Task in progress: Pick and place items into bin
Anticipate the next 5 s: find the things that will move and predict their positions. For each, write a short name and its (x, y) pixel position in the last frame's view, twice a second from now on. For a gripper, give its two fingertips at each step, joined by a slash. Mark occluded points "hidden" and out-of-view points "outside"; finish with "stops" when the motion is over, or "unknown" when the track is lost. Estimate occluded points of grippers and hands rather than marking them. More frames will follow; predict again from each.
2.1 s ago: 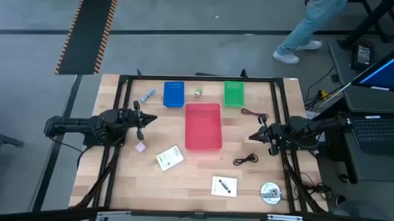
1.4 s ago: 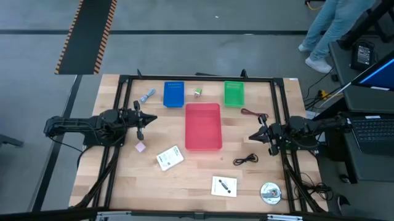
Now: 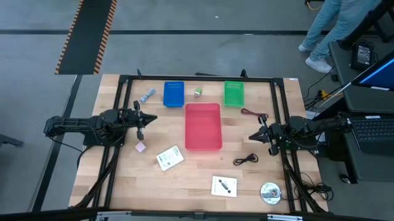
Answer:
robot's left gripper: (158, 117)/(158, 118) (158, 117)/(158, 118) (158, 117)/(158, 118) (158, 117)/(158, 118) (158, 118)/(158, 118) (158, 120)/(158, 120) (157, 117)/(157, 117) (158, 111)/(158, 112) (158, 105)/(158, 105) (150, 101)/(150, 101) (146, 102)/(146, 102)
robot's right gripper: (250, 138)/(250, 138) (250, 138)/(250, 138) (250, 138)/(250, 138) (250, 138)/(250, 138) (250, 138)/(250, 138) (250, 138)/(250, 138) (249, 129)/(249, 129) (250, 116)/(250, 116) (245, 119)/(245, 119) stops

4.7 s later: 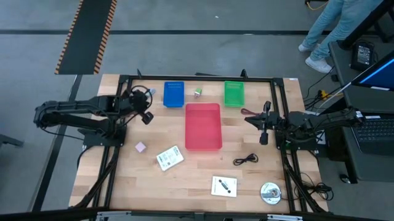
robot's left gripper: (149, 104)/(149, 104) (145, 102)/(146, 102) (144, 101)/(149, 105) (145, 105)/(150, 109) (141, 100)/(146, 104) (143, 95)/(148, 100) (145, 95)/(150, 99) (144, 96)/(148, 100) (145, 98)/(147, 100) (146, 99)/(146, 99) (146, 95)/(146, 95)

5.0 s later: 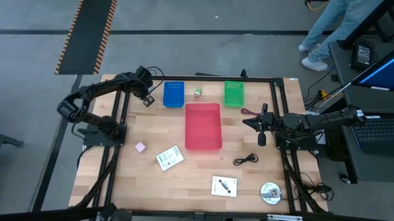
light blue bundled cable: (147, 95) (151, 99) (155, 103) (160, 108) (165, 115) (176, 118) (189, 119) (198, 120) (200, 121) (202, 125) (203, 130)
robot's left gripper: (146, 95)/(146, 95) (149, 94)/(149, 94) (152, 101)/(152, 101) (163, 115)/(163, 115) (166, 118)/(166, 119) (175, 121)/(175, 121) (191, 120)/(191, 120) (194, 121)/(194, 121) (194, 121)/(194, 121) (200, 128)/(200, 128) (200, 132)/(200, 132)

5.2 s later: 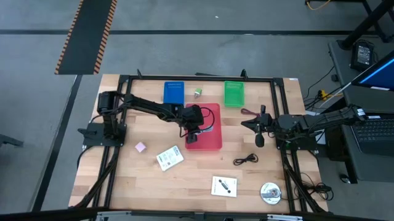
robot's left gripper: (200, 131)/(200, 132) (200, 131)/(200, 132) (200, 130)/(200, 130) (194, 130)/(194, 130) (190, 137)/(190, 138) (187, 137)/(187, 138) stops
robot's right gripper: (242, 123)/(242, 123) (242, 123)/(242, 123) (242, 123)/(242, 123) (240, 124)/(240, 124) (239, 124)/(239, 124) (237, 127)/(237, 127) (239, 128)/(239, 128) (244, 127)/(244, 127) (251, 120)/(251, 119) (251, 117)/(255, 112) (252, 116)/(256, 111)

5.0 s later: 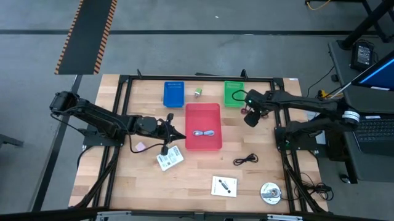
dark red bundled cable: (254, 114) (254, 114) (254, 114) (253, 117) (252, 119) (248, 124) (238, 126) (227, 128) (219, 129) (213, 127) (209, 122)
robot's right gripper: (252, 116)/(256, 111) (250, 116)/(254, 111) (247, 116)/(251, 112) (248, 116)/(249, 115) (247, 119)/(247, 119) (243, 124)/(243, 124) (235, 125)/(235, 125) (222, 127)/(222, 127) (214, 129)/(214, 129) (210, 129)/(210, 129) (202, 121)/(202, 121)

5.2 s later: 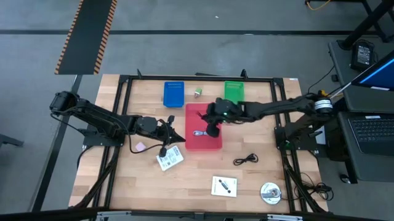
robot's left gripper: (186, 141)/(186, 141) (186, 141)/(186, 141) (186, 141)/(186, 141) (186, 141)/(186, 141) (186, 141)/(186, 141) (186, 141)/(186, 141) (186, 141)/(186, 141) (184, 141)/(184, 142) (175, 141)/(175, 141) (154, 142)/(154, 143) (154, 136)/(152, 145)
robot's right gripper: (202, 119)/(202, 119) (198, 121)/(198, 121) (201, 122)/(201, 122) (202, 123)/(202, 122) (203, 124)/(203, 123) (204, 123)/(204, 122) (204, 123)/(204, 120) (204, 122)/(205, 119) (205, 125)/(205, 124) (206, 129)/(206, 129) (203, 135)/(203, 134)

